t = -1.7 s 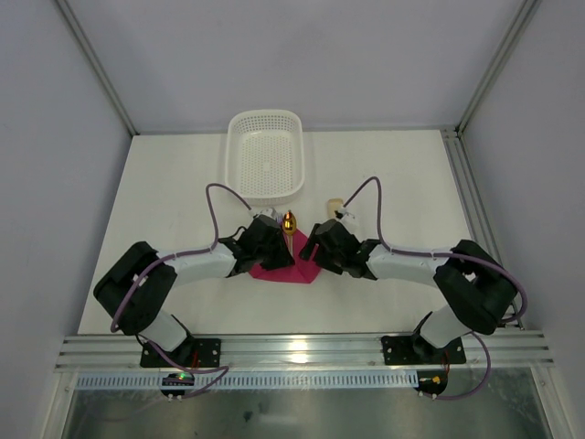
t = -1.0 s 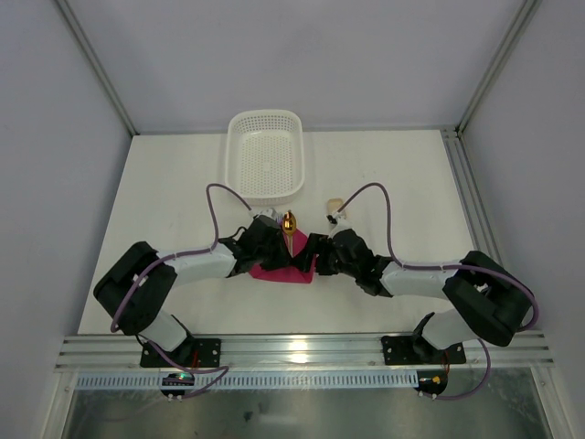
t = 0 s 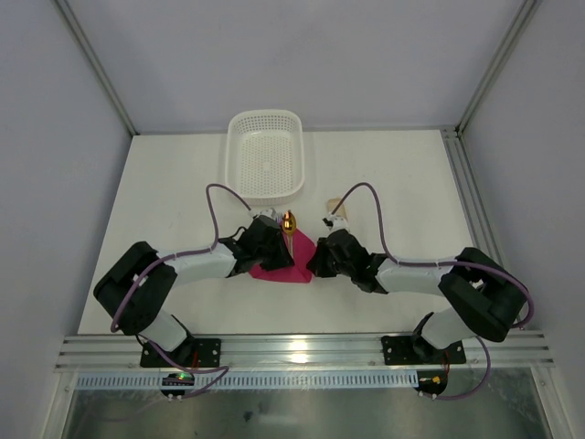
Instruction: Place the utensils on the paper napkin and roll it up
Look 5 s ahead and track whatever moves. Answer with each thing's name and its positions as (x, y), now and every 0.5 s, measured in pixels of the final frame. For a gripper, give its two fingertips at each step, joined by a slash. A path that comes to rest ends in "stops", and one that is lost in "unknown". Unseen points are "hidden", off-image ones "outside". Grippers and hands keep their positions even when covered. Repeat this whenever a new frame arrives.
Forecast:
robot's left gripper: (288, 263)/(293, 262) (286, 263)/(291, 261) (285, 263)/(291, 262) (285, 263)/(290, 262) (285, 264)/(290, 262) (281, 264)/(289, 262) (279, 263)/(285, 262) (278, 267)/(284, 266) (278, 268)/(284, 267) (277, 268)/(283, 266) (274, 265)/(281, 263)
robot's right gripper: (308, 265)/(308, 265) (300, 260)/(301, 260) (294, 265)/(301, 265) (299, 276)/(304, 275) (303, 279)/(303, 279) (302, 278)/(305, 277) (302, 275)/(305, 275) (299, 268)/(300, 268) (291, 265)/(294, 264) (285, 269)/(290, 268) (283, 267)/(287, 266)

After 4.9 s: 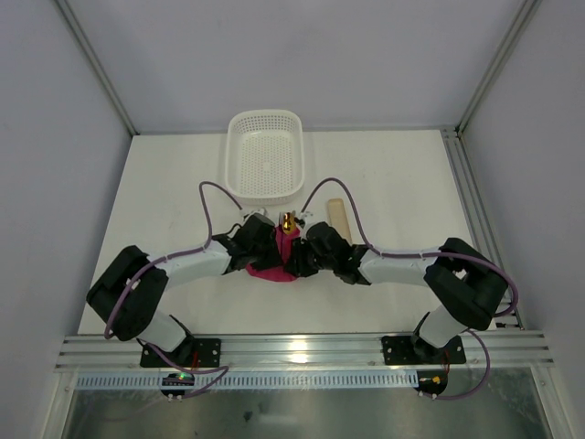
robot's left gripper: (275, 264)/(282, 263) (266, 259)/(275, 256) (259, 250)/(276, 244) (263, 249)/(279, 243) (272, 252)/(280, 249) (272, 254)/(274, 253) (270, 254)/(272, 253) (267, 254)/(269, 253) stops
robot's right gripper: (284, 269)/(289, 268) (281, 267)/(284, 266) (281, 267)/(284, 265) (282, 267)/(286, 266) (283, 267)/(287, 266) (280, 275)/(288, 271) (289, 274)/(294, 271) (287, 277)/(289, 276) (277, 283)/(280, 279) (281, 271)/(282, 271) (275, 276)/(275, 275)

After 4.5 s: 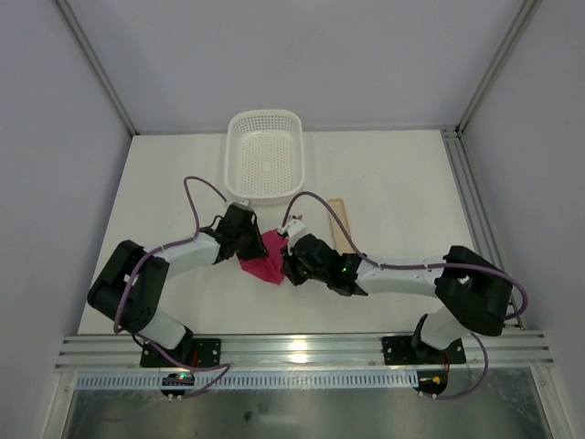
pink paper napkin: (269, 256) (269, 257) (269, 257) (268, 258) (267, 258) (266, 259) (264, 261) (262, 264) stops
robot's left gripper: (263, 254)/(267, 253) (263, 254)/(267, 253) (263, 253)/(267, 252) (265, 255)/(267, 254) (262, 255)/(263, 255) (261, 256)/(263, 255) (259, 260)/(260, 260) (256, 265)/(257, 264) (249, 266)/(256, 263) (256, 258)/(260, 256) (255, 271)/(258, 270)
robot's right gripper: (282, 270)/(283, 270) (274, 276)/(275, 276) (275, 278)/(275, 278) (286, 277)/(287, 277) (280, 270)/(281, 270) (277, 277)/(278, 276) (277, 257)/(278, 256) (272, 260)/(273, 260) stops

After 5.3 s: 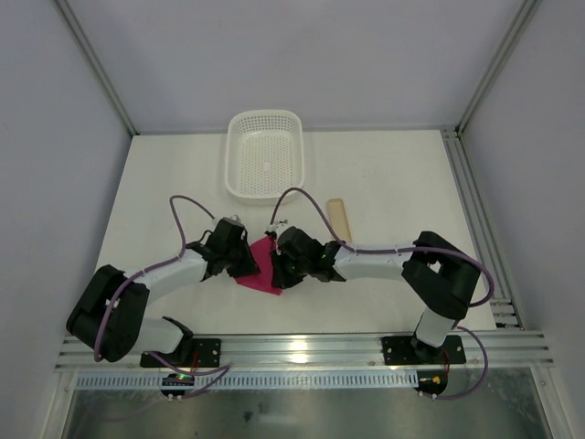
robot's left gripper: (255, 271)/(258, 270) (255, 271)/(258, 269) (256, 271)/(259, 270) (258, 273)/(261, 271) (258, 273)/(261, 272) (257, 274)/(260, 273) (257, 274)/(260, 273) (257, 274)/(259, 273) (236, 275)/(250, 268) (225, 279)/(243, 271) (236, 279)/(251, 272)
robot's right gripper: (273, 284)/(275, 283) (273, 289)/(275, 289) (277, 289)/(278, 288) (274, 250)/(274, 250) (269, 251)/(269, 251) (270, 265)/(270, 265) stops

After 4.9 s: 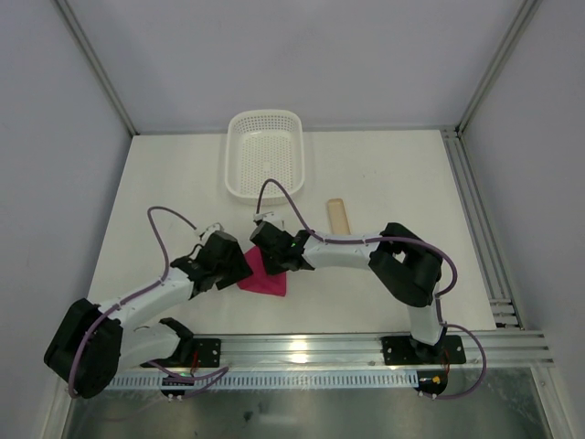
robot's left gripper: (235, 278)/(251, 271) (242, 279)/(252, 274) (240, 275)/(249, 271) (236, 274)/(246, 271) (230, 274)/(240, 270) (240, 269)/(240, 269) (259, 258)/(260, 258) (267, 261)/(267, 261) (268, 265)/(269, 265) stops

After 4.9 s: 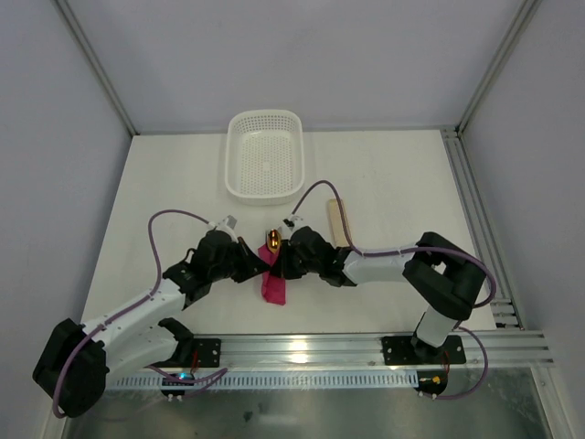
robot's left gripper: (269, 267)/(269, 267) (271, 267)/(272, 267) (282, 268)/(282, 268) (290, 272)/(290, 272) (292, 271)/(292, 271) (292, 281)/(293, 281) (291, 285)/(294, 285) (290, 285)/(296, 284) (290, 277)/(299, 277) (281, 278)/(282, 278) (280, 290)/(281, 290)
robot's right gripper: (271, 272)/(271, 272) (291, 269)/(291, 269) (287, 270)/(287, 270) (284, 270)/(284, 270) (285, 270)/(286, 270) (302, 258)/(308, 259) (292, 265)/(302, 265) (290, 275)/(298, 275) (294, 275)/(295, 275) stops

